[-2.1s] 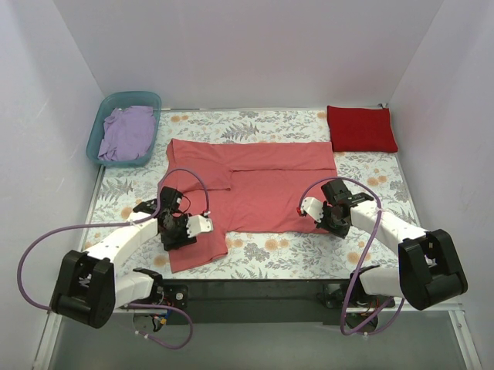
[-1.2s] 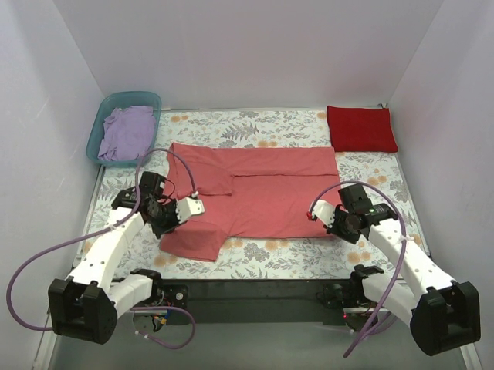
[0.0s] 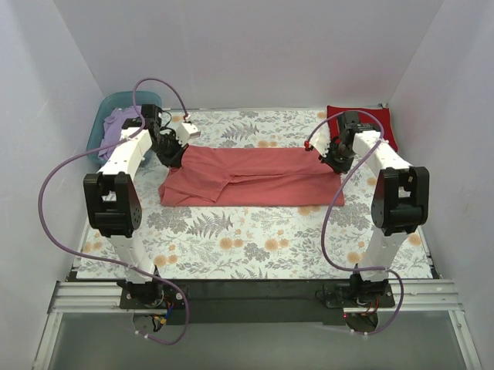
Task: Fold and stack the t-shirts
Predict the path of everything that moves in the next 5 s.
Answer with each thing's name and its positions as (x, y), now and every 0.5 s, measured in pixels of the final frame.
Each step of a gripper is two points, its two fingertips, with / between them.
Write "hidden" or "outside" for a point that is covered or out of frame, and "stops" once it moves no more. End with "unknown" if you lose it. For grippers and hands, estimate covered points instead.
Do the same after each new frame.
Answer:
salmon pink t-shirt: (252, 177) (252, 177) (252, 177) (252, 177) (252, 177) (254, 182) (258, 190) stops
robot's left gripper: (180, 166)/(180, 167) (183, 160)/(183, 161) (185, 163)/(185, 164) (159, 161)/(168, 165) (163, 198)/(172, 199) (168, 202)/(169, 202) (165, 208)/(172, 209) (171, 192)/(179, 190) stops
robot's right gripper: (337, 173)/(337, 173) (336, 176)/(336, 176) (337, 176)/(337, 176) (345, 178)/(353, 171) (336, 205)/(346, 200) (343, 206)/(343, 206) (350, 213)/(360, 208) (279, 190)/(287, 184) (230, 211)/(240, 209) (221, 212)/(230, 213) (218, 209)/(226, 211)

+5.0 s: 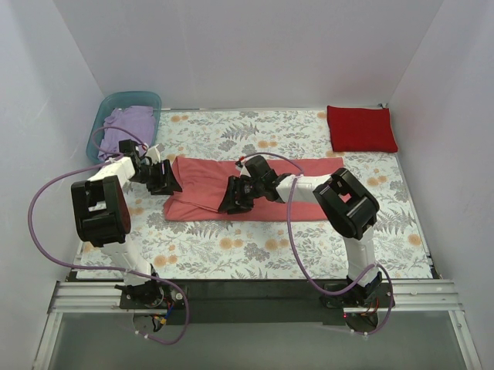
robot's left gripper: (174, 193)/(182, 190) (173, 195)/(182, 191) (172, 192)/(180, 189) (173, 196)/(180, 194) (175, 195)/(177, 195) (174, 187)/(175, 186) (173, 191)/(180, 189) (173, 198)/(180, 195) (173, 197)/(180, 194) (175, 197)/(183, 194) (177, 203)/(184, 200)
robot's right gripper: (218, 209)/(227, 212) (218, 210)/(223, 212) (220, 211)/(220, 211) (221, 210)/(221, 210) (221, 209)/(221, 209) (223, 206)/(223, 206) (224, 200)/(224, 200) stops

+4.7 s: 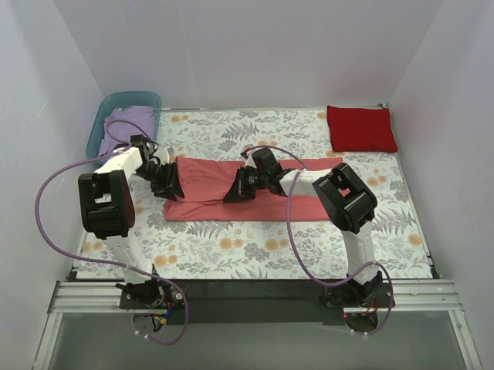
robot's left gripper: (176, 199)/(184, 196) (176, 204)/(184, 201) (179, 202)/(184, 200) (180, 183)/(181, 183) (184, 175)/(185, 174) (185, 171)/(186, 171) (185, 183)/(186, 182) (182, 185)/(187, 183) (186, 176)/(190, 175) (194, 183)/(197, 181) (193, 163)/(196, 163)
robot's right gripper: (224, 199)/(224, 199) (224, 199)/(224, 199) (225, 200)/(225, 200) (227, 197)/(227, 197) (227, 189)/(227, 189) (228, 184)/(228, 184) (231, 192)/(231, 192) (227, 191)/(232, 194) (227, 181)/(228, 182) (228, 189)/(229, 190) (252, 162)/(259, 160)

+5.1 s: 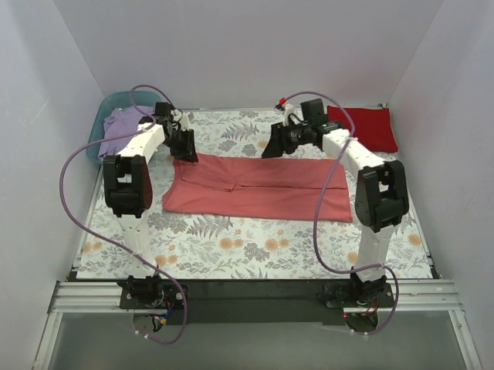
salmon pink t-shirt: (258, 188) (258, 188) (258, 188) (260, 187) (257, 188) (251, 192) (245, 195) (244, 193) (244, 191) (245, 190) (246, 180)
robot's left gripper: (194, 161)/(199, 161) (206, 189)/(207, 190) (200, 199)/(201, 199) (209, 148)/(210, 148) (214, 142)/(215, 142) (217, 159)/(218, 159) (225, 159)/(226, 159) (228, 154)/(229, 154) (226, 160)/(228, 160) (224, 166)/(225, 166) (224, 158)/(225, 158)
robot's right gripper: (262, 156)/(269, 153) (323, 174)/(327, 171) (334, 194)/(337, 191) (307, 237)/(309, 232) (307, 220)/(309, 216) (289, 247)/(290, 243) (267, 225)/(268, 221) (280, 152)/(283, 149) (269, 156)/(271, 154) (272, 157)/(274, 155) (272, 148)/(275, 146)

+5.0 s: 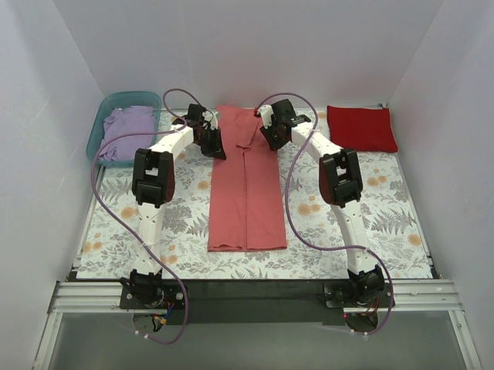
salmon pink t-shirt: (246, 180) (246, 177) (246, 177) (246, 177) (246, 177) (246, 177) (246, 177) (245, 183) (245, 169) (245, 161) (245, 155)
robot's left gripper: (224, 158)/(225, 158) (217, 147)/(233, 145) (207, 127)/(223, 143) (212, 227)/(214, 248) (215, 235)/(216, 252) (215, 238)/(215, 253) (219, 241)/(219, 243) (214, 247)/(214, 249) (214, 202)/(214, 204) (215, 168)/(216, 169) (216, 161)/(216, 162)
robot's right gripper: (272, 148)/(275, 146) (271, 143)/(286, 129) (275, 141)/(285, 114) (283, 249)/(278, 232) (278, 249)/(275, 239) (275, 243)/(274, 241) (274, 240)/(274, 240) (277, 250)/(277, 250) (274, 204)/(274, 204) (270, 169)/(270, 169) (269, 161)/(269, 161)

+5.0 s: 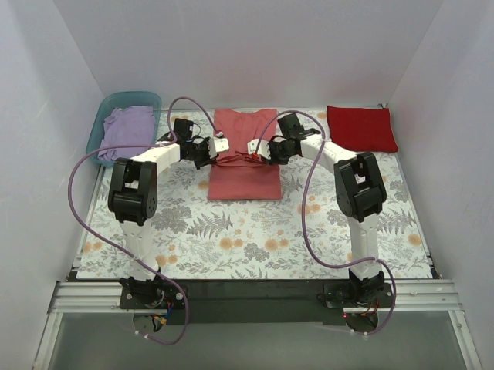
robot's left gripper: (216, 161)/(216, 162) (215, 156)/(216, 157) (204, 149)/(208, 158) (215, 160)/(217, 163) (216, 149)/(219, 151) (210, 146)/(216, 151) (208, 180)/(211, 190) (212, 184)/(214, 196) (213, 189)/(214, 198) (215, 169)/(215, 171) (216, 187)/(216, 189)
robot's right gripper: (269, 161)/(269, 161) (268, 159)/(268, 158) (270, 152)/(270, 137) (261, 159)/(261, 158) (267, 156)/(268, 155) (271, 154)/(274, 149) (262, 189)/(263, 178) (270, 199)/(270, 188) (271, 195)/(271, 194) (276, 172)/(276, 172) (284, 184)/(284, 184)

